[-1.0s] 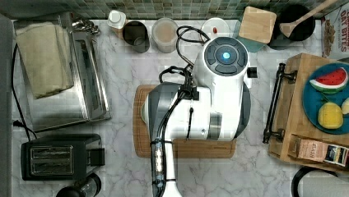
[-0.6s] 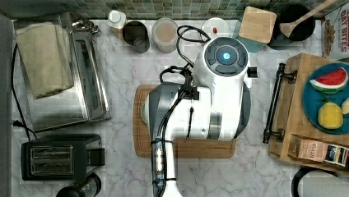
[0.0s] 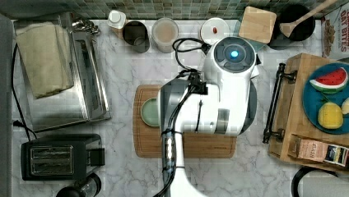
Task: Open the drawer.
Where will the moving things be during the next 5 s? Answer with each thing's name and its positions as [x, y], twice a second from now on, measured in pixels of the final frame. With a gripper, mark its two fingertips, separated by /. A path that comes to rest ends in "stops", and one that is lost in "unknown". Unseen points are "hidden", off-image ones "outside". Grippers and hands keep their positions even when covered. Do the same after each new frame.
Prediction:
wooden drawer with black handle: [318, 112] [318, 112] [318, 112] [318, 112] [318, 112] [318, 112] [318, 112] [318, 112] [317, 112] [311, 110] [293, 107]
gripper: [224, 96]/[199, 85] [251, 101]/[227, 92] [283, 102]/[259, 93] [298, 101]/[273, 92] [293, 95]/[267, 87] [288, 97]/[263, 91] [286, 103]/[263, 97] [283, 103]/[260, 97] [276, 102]/[254, 95] [270, 102]/[249, 93] [251, 97]/[230, 89]

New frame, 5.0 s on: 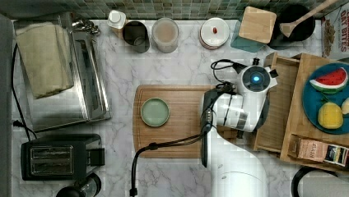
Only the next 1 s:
wooden drawer with black handle: [293, 107] [270, 102] [263, 100]
gripper: [251, 97]/[230, 89] [227, 90]/[207, 82] [221, 89]/[202, 80]

